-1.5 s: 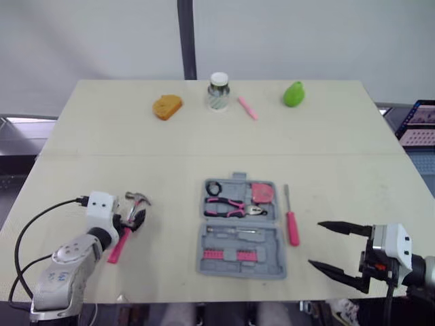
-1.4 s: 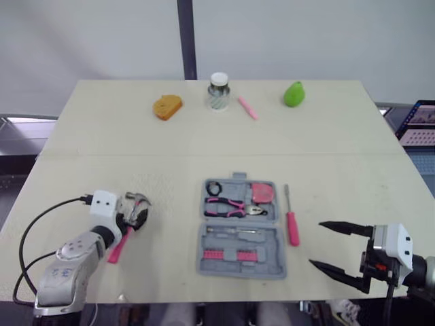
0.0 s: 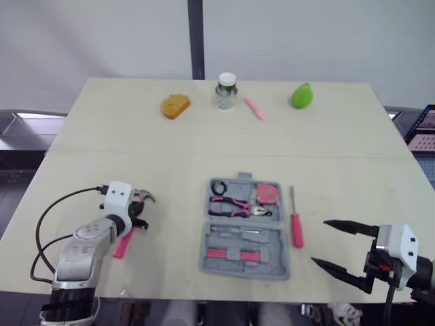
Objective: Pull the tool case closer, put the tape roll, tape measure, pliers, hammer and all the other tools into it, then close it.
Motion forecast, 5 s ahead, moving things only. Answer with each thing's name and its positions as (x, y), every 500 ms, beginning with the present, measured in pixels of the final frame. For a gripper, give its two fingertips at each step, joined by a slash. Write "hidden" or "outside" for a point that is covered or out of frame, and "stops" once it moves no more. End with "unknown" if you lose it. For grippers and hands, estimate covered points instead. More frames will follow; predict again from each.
pink-handled hammer: (133, 221) (133, 220) (133, 220) (130, 223) (159, 211) (197, 223) (209, 234) (236, 239) (241, 241) (245, 243) (246, 244)
left gripper: (131, 206)/(142, 207) (133, 205)/(143, 206) (135, 203)/(145, 204) (137, 202)/(145, 204) (181, 194)/(184, 200) (223, 213)/(224, 219) (236, 230)/(236, 236) (262, 237)/(261, 243) (265, 239)/(264, 245) (270, 241)/(269, 247) (270, 241)/(269, 247)
right gripper: (323, 221)/(311, 257) (323, 222)/(311, 258) (323, 223)/(311, 258) (324, 221)/(311, 256) (321, 215)/(309, 249) (318, 227)/(310, 266) (319, 230)/(314, 270) (319, 232)/(315, 272) stops

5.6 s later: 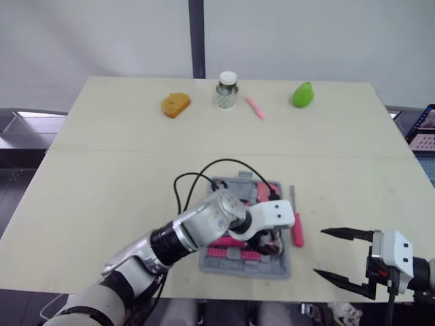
left gripper: (273, 234)/(277, 252) (279, 231)/(282, 236) (271, 233)/(272, 236) (262, 238)/(262, 242) (257, 241)/(257, 244) (253, 241)/(253, 244) (249, 241)/(249, 244) (250, 242)/(250, 245) (251, 242)/(251, 245) (254, 244)/(254, 247) (255, 244)/(255, 248)

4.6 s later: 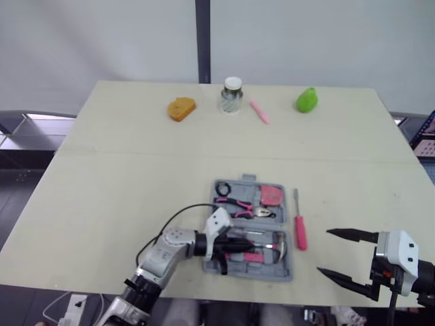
left gripper: (254, 244)/(254, 247) (255, 245)/(255, 248) (255, 245)/(255, 249) (251, 242)/(251, 246) (244, 237)/(244, 240) (249, 242)/(249, 244) (249, 242)/(249, 245) (250, 243)/(250, 246) (252, 245)/(252, 248) (250, 245)/(250, 247) (210, 199)/(211, 203)
right gripper: (326, 231)/(317, 268) (325, 231)/(316, 267) (325, 230)/(316, 267) (325, 229)/(315, 265) (325, 226)/(316, 263) (326, 228)/(316, 265) (327, 230)/(316, 266) (328, 230)/(318, 266) (329, 229)/(319, 266) (329, 227)/(319, 264) (324, 219)/(313, 255)

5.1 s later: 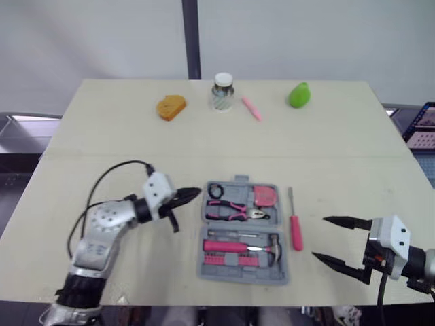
pink-handled hammer: (241, 247) (240, 246) (238, 245) (237, 244) (235, 243) stops
pink-handled screwdriver: (294, 223) (293, 221) (291, 220) (289, 218) (288, 217) stops
left gripper: (200, 188)/(201, 192) (165, 223)/(174, 242) (139, 248)/(153, 280) (149, 234)/(160, 267) (160, 220)/(168, 255) (163, 215)/(170, 250) stops
right gripper: (322, 218)/(311, 253) (326, 239)/(313, 272) (325, 254)/(314, 283) (307, 244)/(312, 261) (290, 233)/(309, 240) (279, 222)/(305, 225) (274, 214)/(300, 217) (273, 213)/(299, 217) (273, 212)/(298, 216) (281, 211)/(304, 222) (295, 210)/(312, 233)

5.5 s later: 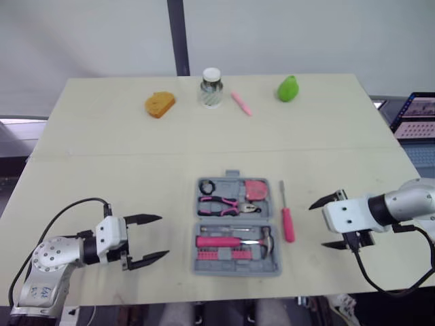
right gripper: (309, 209)/(321, 244) (306, 209)/(316, 243) (303, 208)/(312, 243) (302, 209)/(308, 243) (300, 210)/(306, 242) (290, 210)/(305, 232) (281, 210)/(304, 222) (275, 211)/(302, 217) (273, 213)/(298, 217) (275, 213)/(293, 213) (282, 214)/(293, 213)

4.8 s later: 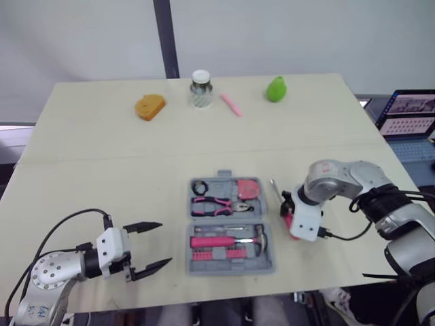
pink-handled screwdriver: (286, 213) (287, 214) (292, 213) (301, 208) (310, 203) (307, 209) (305, 215) (302, 221) (296, 221) (294, 221) (288, 225)
left gripper: (163, 224)/(172, 258) (163, 225)/(172, 259) (163, 219)/(171, 255) (168, 214)/(175, 251) (178, 212)/(184, 249) (183, 212)/(187, 249) (184, 212)/(188, 249) (185, 213)/(189, 249) (184, 215)/(188, 251) (184, 217)/(188, 254) (182, 218)/(188, 255)
right gripper: (282, 215)/(293, 213) (283, 213)/(292, 214) (287, 211)/(296, 215) (297, 204)/(303, 211) (310, 200)/(309, 208) (311, 206)/(306, 213) (308, 211)/(301, 216) (304, 215)/(297, 218) (300, 216)/(291, 218) (298, 217)/(289, 218) (302, 219)/(273, 219)

